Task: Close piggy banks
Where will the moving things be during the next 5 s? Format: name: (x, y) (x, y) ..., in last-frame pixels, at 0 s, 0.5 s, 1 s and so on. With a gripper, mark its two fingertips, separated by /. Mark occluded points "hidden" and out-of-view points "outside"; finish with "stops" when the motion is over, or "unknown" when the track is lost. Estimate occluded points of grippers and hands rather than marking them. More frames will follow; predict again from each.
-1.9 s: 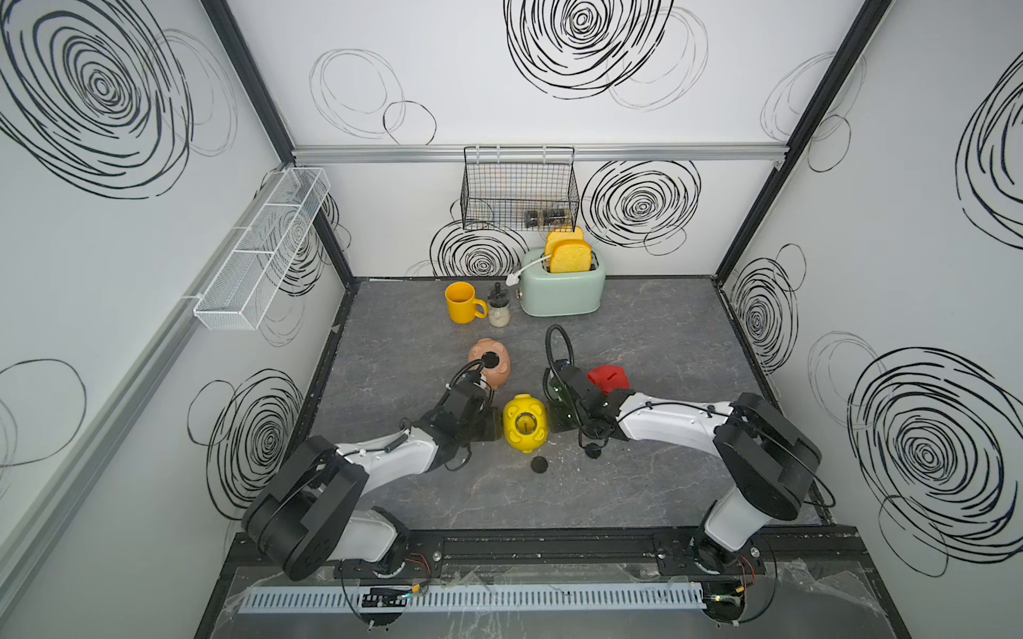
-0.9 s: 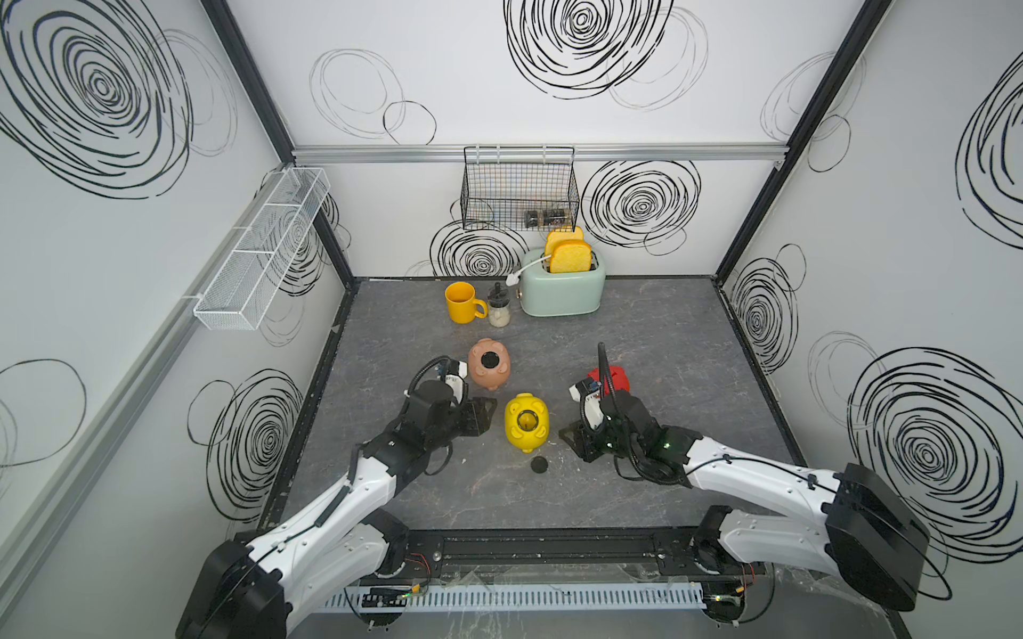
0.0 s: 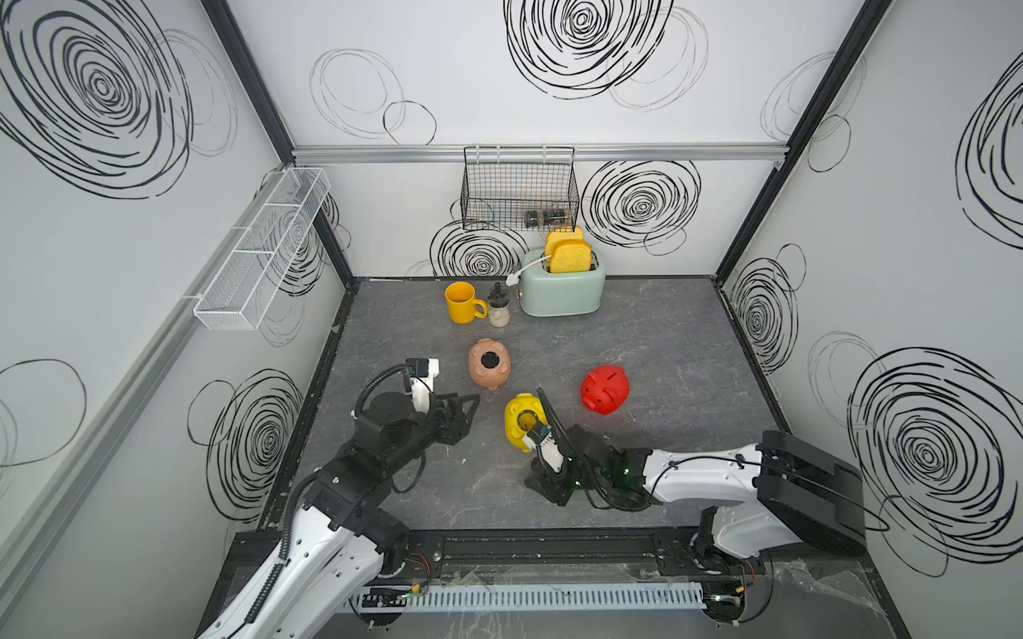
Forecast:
black round plug: (539, 465) hidden hidden hidden hidden hidden hidden (558, 487) (558, 487) (559, 487) hidden
robot's right gripper: (525, 485)/(534, 472) (522, 482)/(532, 469) (523, 482)/(533, 470) (525, 482)/(535, 469) (525, 483)/(535, 470) (528, 493)/(538, 481) (541, 503)/(553, 492) (557, 483)/(566, 478) stops

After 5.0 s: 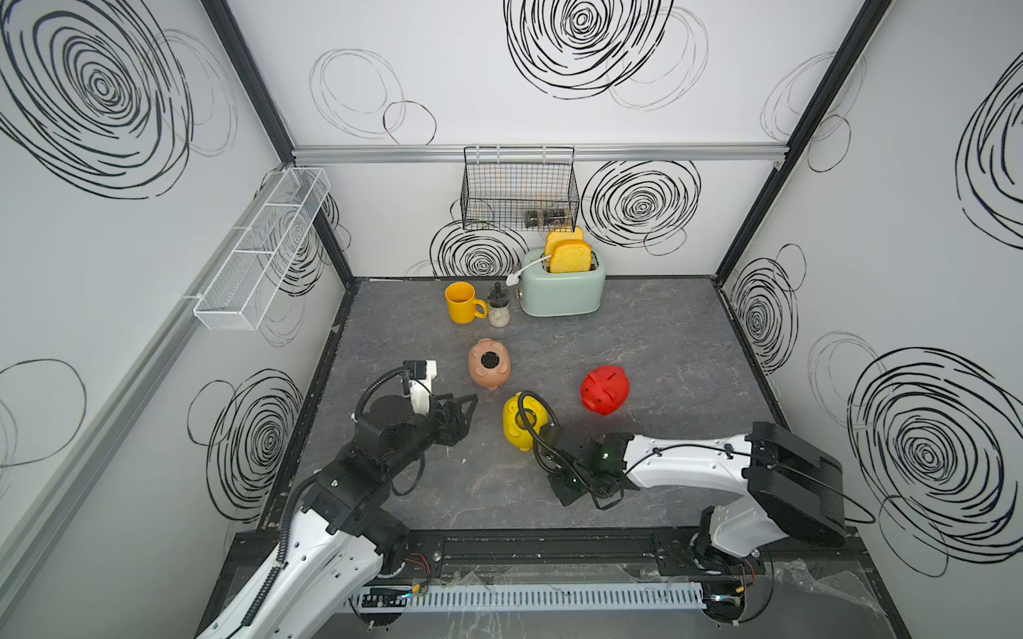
robot's left gripper: (453, 396)/(476, 398) (454, 396)/(477, 398) (454, 397)/(478, 399) (455, 397)/(478, 399) (455, 397)/(478, 399) (455, 398)/(479, 400) (458, 400)/(481, 402) (465, 406)/(486, 406) (474, 410)/(494, 411) (482, 416)/(501, 416) (487, 420)/(505, 421)
robot's right gripper: (556, 488)/(562, 484) (561, 487)/(565, 484) (564, 487)/(570, 484) (572, 486)/(578, 482) (575, 484)/(576, 484) (580, 478)/(581, 478) (589, 473)/(590, 472) (588, 477)/(590, 476) (573, 446)/(574, 446) (556, 428)/(557, 427) (539, 424)/(540, 423)

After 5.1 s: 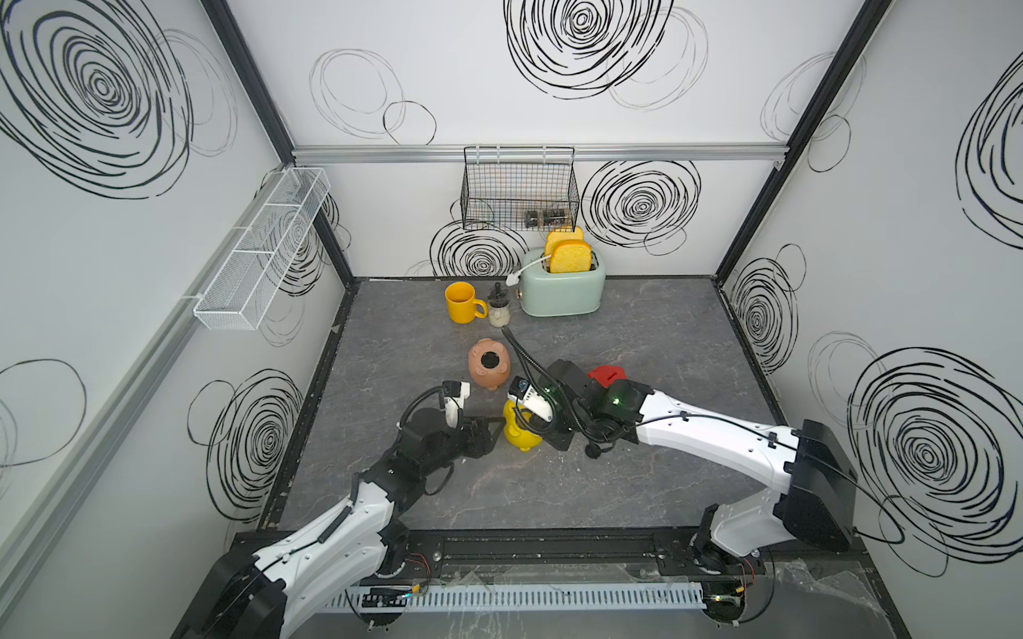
robot's left gripper: (487, 419)/(505, 421) (486, 422)/(504, 422) (485, 423)/(503, 423) (485, 422)/(502, 422) (485, 422)/(502, 422) (485, 423)/(502, 423) (484, 423)/(503, 423) (484, 418)/(507, 417) (493, 410)/(516, 409) (498, 410)/(520, 407) (499, 405)/(522, 399)

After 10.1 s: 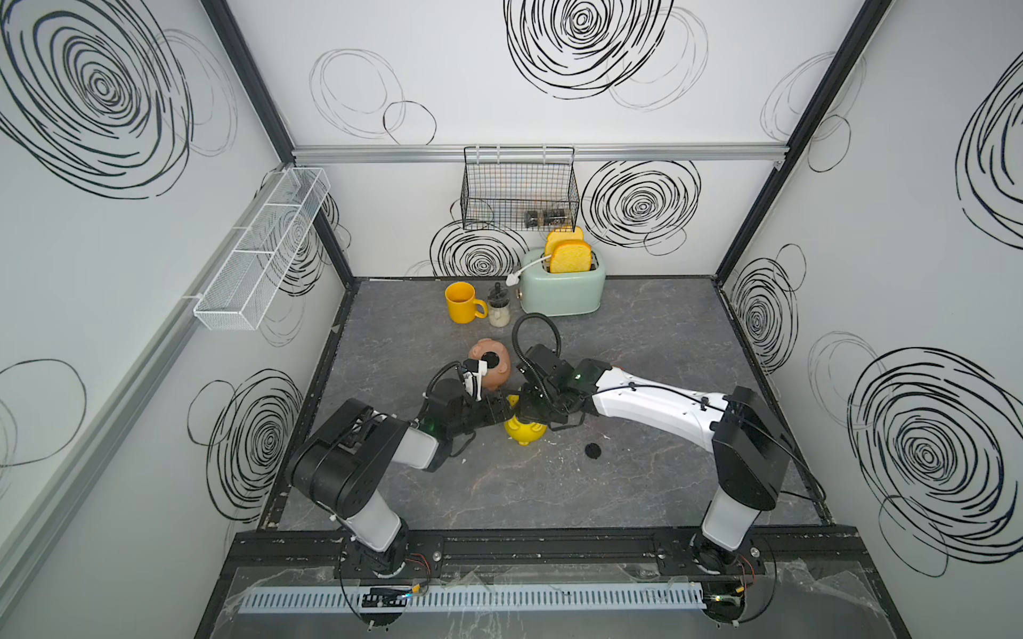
robot's left gripper: (508, 401)/(525, 395) (508, 401)/(525, 395) (508, 401)/(525, 396) (507, 401)/(525, 396) (507, 401)/(524, 396) (506, 402)/(524, 396) (506, 404)/(524, 398) (499, 396)/(521, 392) (461, 387)/(494, 388) (437, 391)/(475, 393) (435, 391)/(473, 393)
robot's right gripper: (527, 412)/(528, 412) (528, 413)/(529, 413) (527, 412)/(531, 412) (530, 403)/(538, 404) (558, 403)/(567, 399) (596, 438)/(603, 432) (601, 435)/(609, 427) (599, 436)/(608, 427) (599, 435)/(611, 425) (615, 411)/(639, 404) (609, 383)/(638, 386)

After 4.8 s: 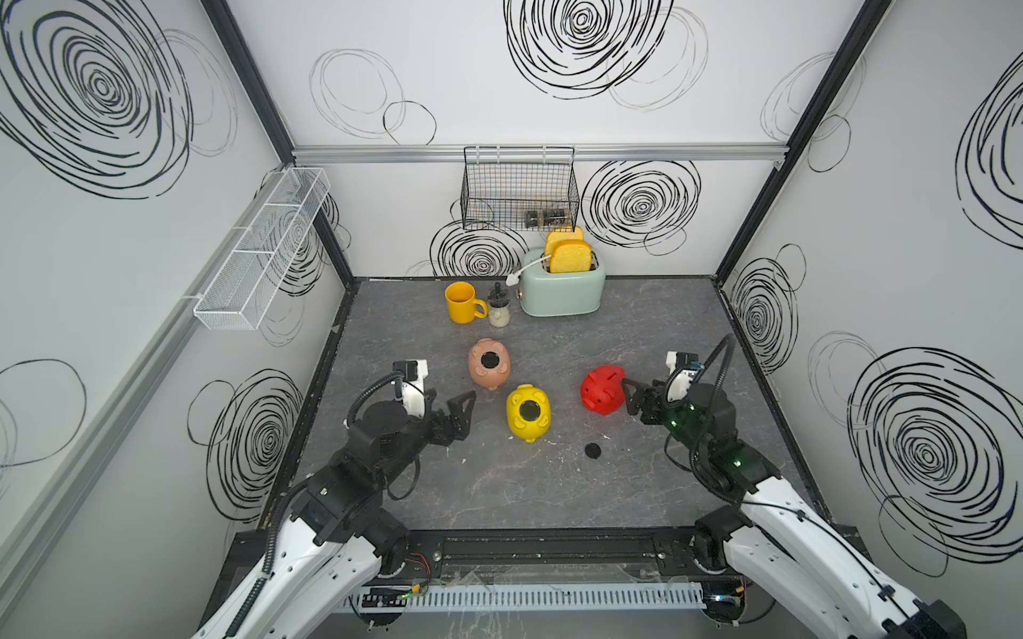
red piggy bank: (604, 388) (604, 388) (602, 385) (600, 381) (596, 376) (589, 371) (591, 367) stops
robot's right gripper: (621, 382)/(650, 384) (607, 388)/(632, 389) (605, 398)/(626, 397) (606, 389)/(620, 386) (600, 382)/(612, 377) (594, 387)/(607, 380) (602, 380)/(616, 373) (611, 365)/(627, 360) (607, 353)/(624, 350) (608, 358)/(623, 357) (606, 358)/(618, 358)

